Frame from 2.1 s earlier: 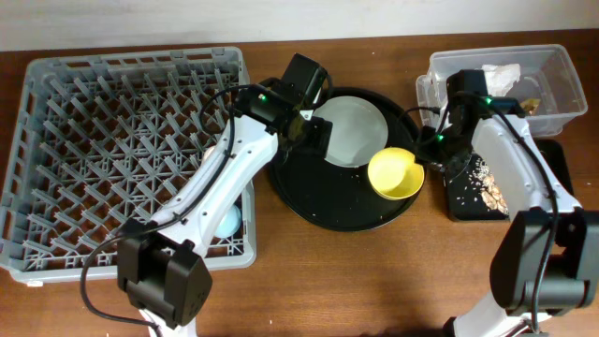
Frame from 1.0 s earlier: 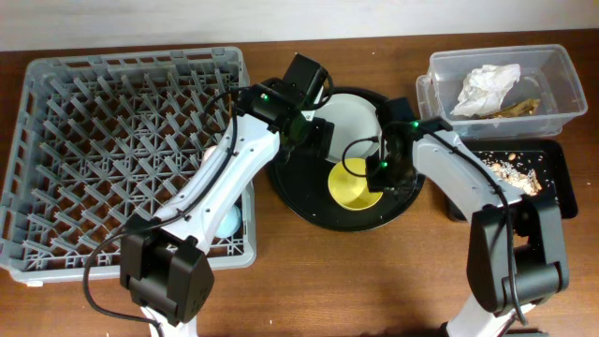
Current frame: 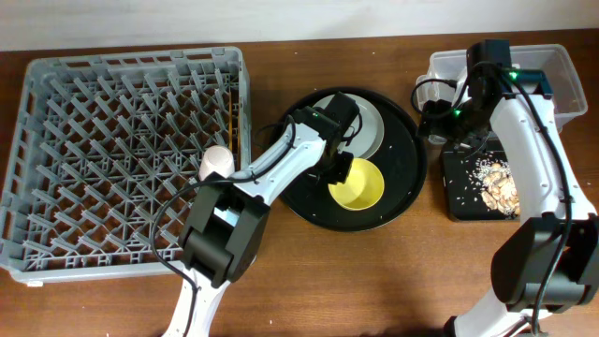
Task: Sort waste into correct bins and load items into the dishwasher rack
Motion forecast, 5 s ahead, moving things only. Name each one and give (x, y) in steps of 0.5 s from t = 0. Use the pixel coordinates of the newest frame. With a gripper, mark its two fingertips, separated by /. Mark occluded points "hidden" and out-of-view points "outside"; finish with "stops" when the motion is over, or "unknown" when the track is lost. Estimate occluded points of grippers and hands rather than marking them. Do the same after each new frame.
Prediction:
yellow bowl: (356, 183) hidden (144, 54) (169, 75) (190, 87) (189, 85) (189, 85) (189, 85) (189, 85) hidden hidden
pale grey plate: (344, 128) (344, 128) (344, 128) (344, 128) (344, 128) (344, 128) (344, 128) (336, 129) (336, 129) (296, 87) (245, 74)
robot's left gripper: (331, 177)/(336, 178) (265, 83)/(265, 83) (133, 54)/(133, 54) (147, 63)/(147, 63) (174, 57)/(201, 79) (244, 59)/(279, 81) (317, 111)/(339, 118) (306, 127)/(326, 129) (289, 117)/(311, 117) (301, 122)/(301, 122) (147, 32)/(147, 32)
robot's right gripper: (417, 134)/(453, 145) (417, 132)/(453, 144) (415, 127)/(453, 139) (415, 124)/(453, 136) (415, 124)/(453, 136) (412, 122)/(449, 135) (436, 114)/(468, 133) (416, 119)/(451, 133) stops

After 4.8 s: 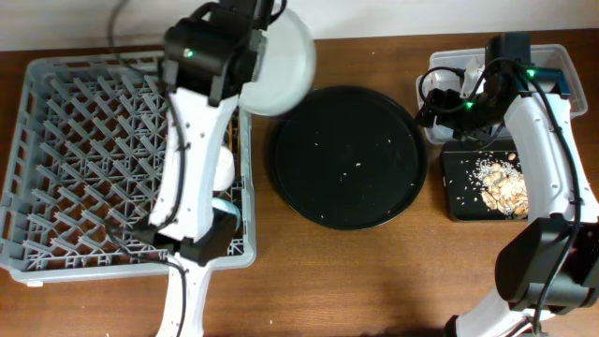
pale grey plate: (271, 62) (205, 92) (140, 122) (132, 130) (140, 131) stops
robot's left gripper: (226, 49)/(226, 49) (79, 73)/(79, 73) (101, 98)/(101, 98) (123, 102)/(123, 102) (117, 65)/(168, 85) (213, 16)/(258, 46) (215, 17)/(259, 47) (215, 17)/(259, 47) (215, 17)/(259, 47) (208, 18)/(254, 48) (193, 81)/(239, 121)
robot's right gripper: (416, 121)/(451, 135) (416, 121)/(451, 135) (416, 124)/(451, 138) (416, 125)/(451, 140) (416, 123)/(453, 138) (465, 146)/(523, 154) (474, 138)/(537, 141) (419, 203)/(467, 200) stops

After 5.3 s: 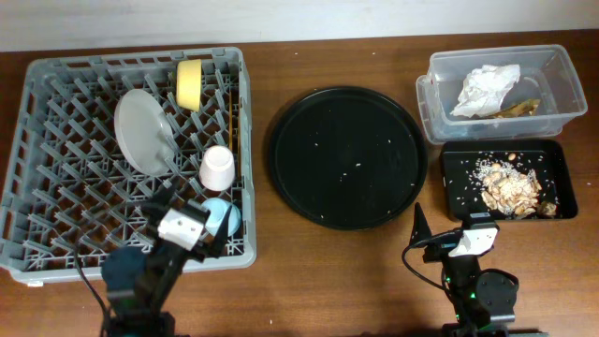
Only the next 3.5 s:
robot's left gripper: (178, 182)/(227, 206) (156, 211)/(208, 218) stops

